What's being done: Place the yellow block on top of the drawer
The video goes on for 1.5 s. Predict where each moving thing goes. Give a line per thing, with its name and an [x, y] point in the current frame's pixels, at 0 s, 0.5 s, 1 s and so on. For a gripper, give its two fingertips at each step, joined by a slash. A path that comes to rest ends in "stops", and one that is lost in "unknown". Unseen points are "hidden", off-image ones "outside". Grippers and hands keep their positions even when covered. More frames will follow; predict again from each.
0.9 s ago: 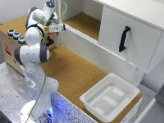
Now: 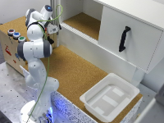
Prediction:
gripper: [41, 27]/[38, 28] [40, 28]/[38, 29] [42, 23]/[36, 25] [46, 20]/[37, 22]

